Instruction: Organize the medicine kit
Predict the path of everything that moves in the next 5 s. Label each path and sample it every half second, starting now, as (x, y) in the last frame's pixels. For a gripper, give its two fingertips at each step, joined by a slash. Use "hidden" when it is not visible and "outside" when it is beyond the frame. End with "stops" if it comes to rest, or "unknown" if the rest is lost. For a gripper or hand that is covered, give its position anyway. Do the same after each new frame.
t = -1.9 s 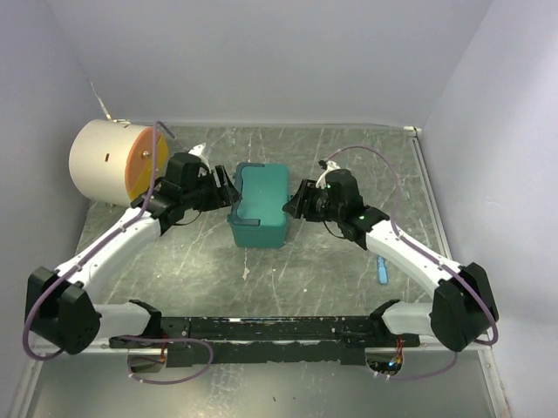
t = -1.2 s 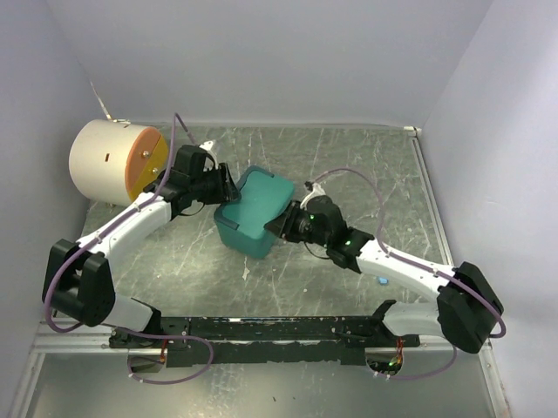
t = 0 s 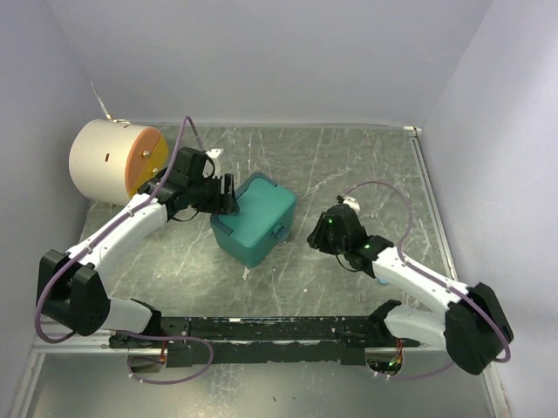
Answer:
robot's left gripper: (220, 207)/(238, 210) (214, 215)/(232, 218) stops
robot's right gripper: (308, 238)/(317, 241) (290, 245)/(295, 247) (280, 243)/(281, 244) (279, 236)/(283, 238) (280, 234)/(289, 238) (281, 232)/(289, 236) (281, 229)/(288, 233) (281, 229)/(283, 230) (282, 229)/(285, 231) (275, 220)/(282, 226) (272, 218)/(279, 223)

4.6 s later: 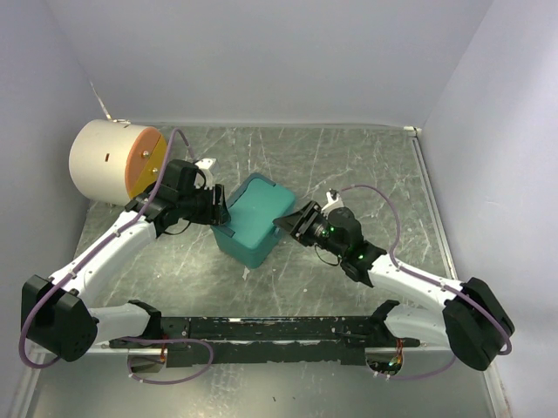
robot's left gripper: (215, 216)/(230, 219) (215, 216)/(231, 219) (216, 217)/(234, 220) (225, 220)/(238, 222) (225, 220)/(238, 222) (225, 220)/(238, 222) (225, 220)/(238, 222) (225, 220)/(238, 222) (225, 220)/(238, 222) (222, 219)/(241, 222) (225, 218)/(237, 219)
robot's right gripper: (275, 220)/(281, 226) (271, 218)/(279, 223) (282, 226)/(299, 237) (272, 222)/(287, 234) (278, 219)/(289, 228) (276, 214)/(291, 224) (285, 212)/(299, 219) (290, 215)/(294, 217) (289, 217)/(293, 219) (300, 214)/(312, 220) (305, 225)/(310, 226)

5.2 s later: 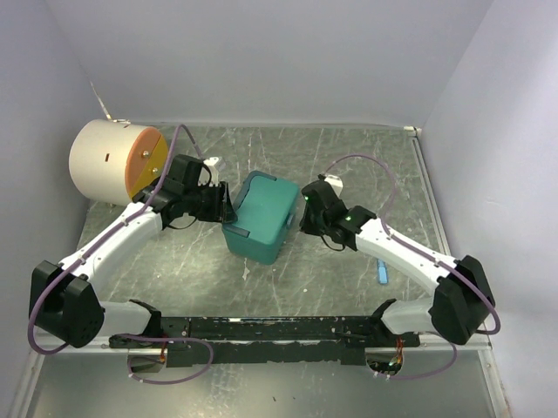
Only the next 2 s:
robot's left gripper: (225, 217)/(236, 219) (226, 217)/(236, 219) (226, 218)/(237, 219) (224, 219)/(240, 220) (162, 197)/(191, 199)
robot's right gripper: (301, 224)/(305, 225) (292, 221)/(295, 222) (290, 224)/(293, 225) (313, 222)/(332, 228) (354, 206)/(387, 217)

